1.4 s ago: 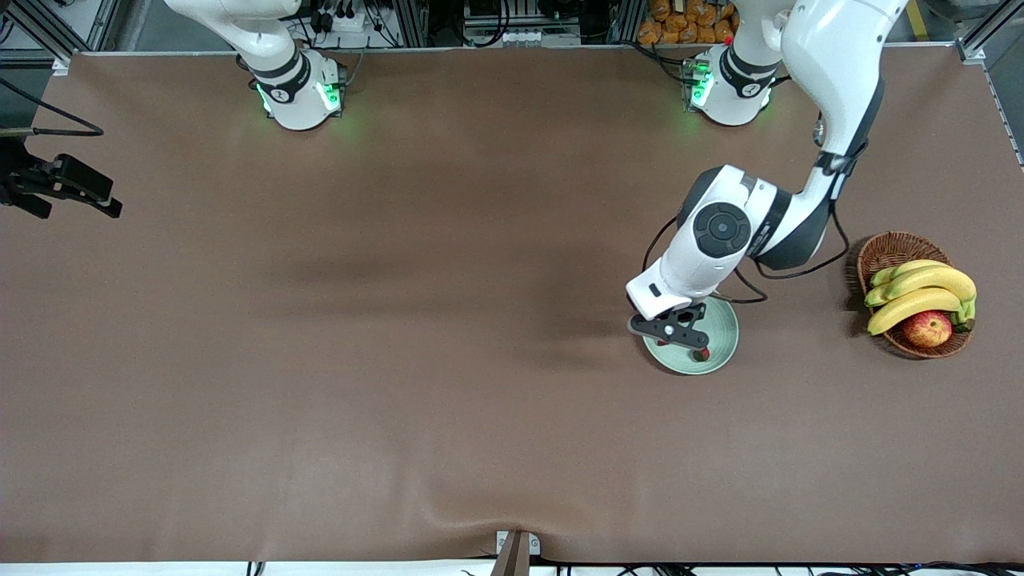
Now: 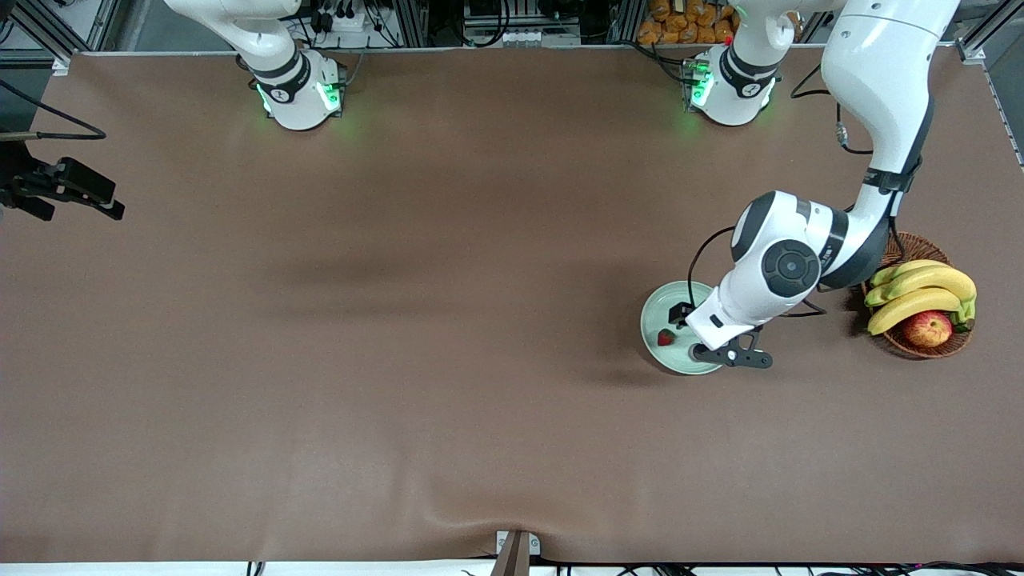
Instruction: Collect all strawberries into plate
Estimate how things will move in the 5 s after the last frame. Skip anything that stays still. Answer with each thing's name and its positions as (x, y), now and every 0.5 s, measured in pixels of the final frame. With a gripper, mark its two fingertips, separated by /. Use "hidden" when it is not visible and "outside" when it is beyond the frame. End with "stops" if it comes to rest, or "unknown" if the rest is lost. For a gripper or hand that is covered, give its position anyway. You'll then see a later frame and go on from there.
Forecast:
robot's left gripper: (680, 325)/(725, 330) (713, 352)/(761, 354) (735, 362)/(787, 363) (776, 328)/(838, 327) (790, 247)/(857, 246) (827, 223)/(899, 222) (850, 228)/(923, 225) (884, 234)/(958, 229) (903, 233)/(978, 228) (895, 232)/(969, 229) (887, 228)/(958, 225)

